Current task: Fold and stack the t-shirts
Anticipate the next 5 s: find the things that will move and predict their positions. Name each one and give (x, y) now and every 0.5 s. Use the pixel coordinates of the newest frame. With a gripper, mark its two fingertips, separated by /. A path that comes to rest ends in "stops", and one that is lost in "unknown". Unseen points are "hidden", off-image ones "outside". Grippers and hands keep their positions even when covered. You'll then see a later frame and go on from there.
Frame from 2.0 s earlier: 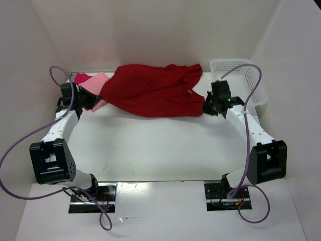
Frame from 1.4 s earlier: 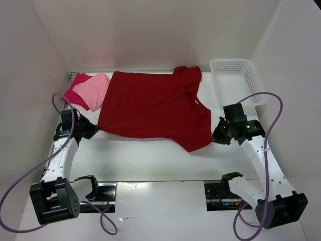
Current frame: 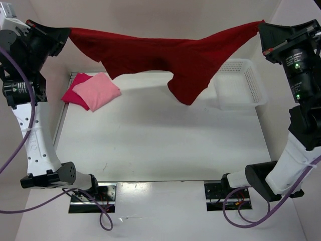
dark red t-shirt: (166, 56) (158, 67) (151, 77) (151, 62) (156, 92) (157, 103) (159, 106) (159, 102) (158, 99) stops
robot's left gripper: (68, 28)/(68, 28) (82, 44)/(82, 44) (91, 38)/(91, 38) (83, 42)/(83, 42) (103, 111)/(103, 111) (100, 130)/(100, 130) (102, 134)/(102, 134) (101, 120)/(101, 120) (104, 110)/(104, 110) (103, 109)/(105, 106) (102, 121)/(104, 118)
robot's right gripper: (259, 22)/(259, 22) (226, 16)/(226, 16) (210, 24)/(210, 24) (219, 29)/(219, 29) (209, 119)/(209, 119) (214, 139)/(214, 139) (211, 136)/(211, 136) (208, 109)/(208, 109) (208, 98)/(208, 98) (206, 96)/(206, 96) (207, 92)/(207, 92)

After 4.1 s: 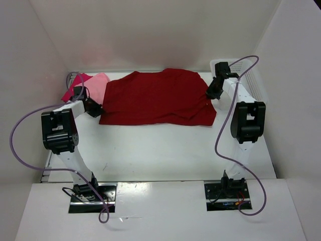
robot's left gripper: (105, 111)/(105, 111) (101, 108)/(105, 103) (103, 125)/(104, 122) (103, 123)/(105, 120) (105, 121)/(105, 121) (104, 121)/(104, 121) (99, 124)/(99, 124) (99, 127)/(99, 127) stops
robot's right gripper: (208, 98)/(208, 98) (205, 95)/(206, 96) (208, 96)/(208, 96) (205, 121)/(208, 123) (210, 121)/(212, 124) (211, 124)/(211, 124) (212, 122)/(213, 123) (205, 126)/(208, 128) (205, 126)/(209, 128) (211, 124)/(211, 124) (210, 122)/(214, 124)

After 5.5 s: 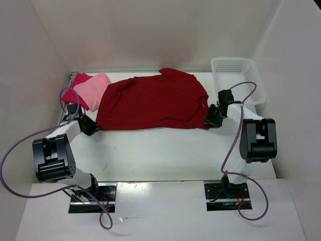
dark red t-shirt: (154, 101) (154, 101) (154, 101) (154, 101) (156, 106) (158, 111) stops
robot's left gripper: (99, 129)/(99, 129) (99, 129)/(99, 129) (99, 128)/(99, 128) (98, 130)/(98, 130) (98, 136)/(98, 136) (99, 141)/(101, 138) (102, 128)/(103, 127) (118, 127)/(119, 126) (114, 133)/(115, 132) stops
robot's right gripper: (204, 124)/(208, 127) (202, 124)/(206, 126) (208, 120)/(208, 120) (211, 122)/(211, 122) (215, 129)/(215, 129) (215, 133)/(218, 134) (204, 130)/(204, 130) (192, 128)/(197, 131) (192, 134)/(195, 136) (191, 132)/(191, 132) (182, 117)/(183, 118)

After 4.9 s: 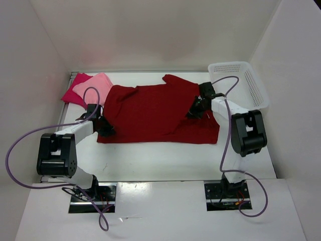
dark red t-shirt: (158, 112) (158, 112) (158, 112) (158, 113) (158, 113) (158, 113) (162, 120) (163, 125) (162, 129) (161, 132) (161, 132)
robot's left gripper: (114, 133)/(115, 132) (114, 128)/(115, 127) (133, 133)/(135, 132) (129, 137)/(131, 136) (127, 131)/(129, 130) (143, 140)/(145, 139) (133, 153)/(137, 150) (133, 141)/(134, 141) (130, 152)/(130, 152) (122, 126)/(123, 125) (103, 107)/(104, 106)
robot's right gripper: (186, 117)/(186, 117) (176, 110)/(180, 112) (169, 130)/(169, 130) (169, 138)/(169, 138) (168, 133)/(169, 133) (168, 139)/(168, 139) (169, 148)/(169, 148) (171, 150)/(173, 150) (170, 146)/(170, 146) (167, 138)/(167, 138) (165, 130)/(165, 130)

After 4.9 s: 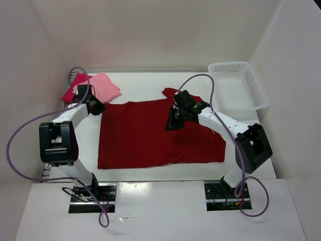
robot's left gripper: (104, 109)/(105, 108) (101, 108)/(104, 106) (103, 101)/(106, 99) (101, 105)/(106, 102) (104, 105)/(106, 104) (107, 108)/(108, 108) (109, 104)/(109, 104) (110, 105)/(110, 105) stops
robot's right gripper: (165, 130)/(166, 130) (165, 130)/(165, 130) (164, 129)/(164, 129) (161, 121)/(162, 121) (164, 119)/(165, 119) (167, 98)/(170, 99) (178, 88)/(185, 90) (184, 97)/(184, 97) (175, 116)/(178, 116) (190, 86)/(191, 87) (191, 96)/(196, 98)

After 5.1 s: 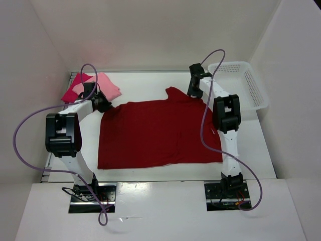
robot's right gripper: (191, 96)/(196, 98) (193, 95)/(199, 96) (193, 98)/(193, 98) (192, 100)/(192, 100) (185, 92)/(191, 94) (181, 96)/(181, 96) (174, 115)/(177, 115) (187, 111)/(187, 111) (172, 108)/(176, 109) (171, 105)/(176, 106) (170, 106)/(171, 107)

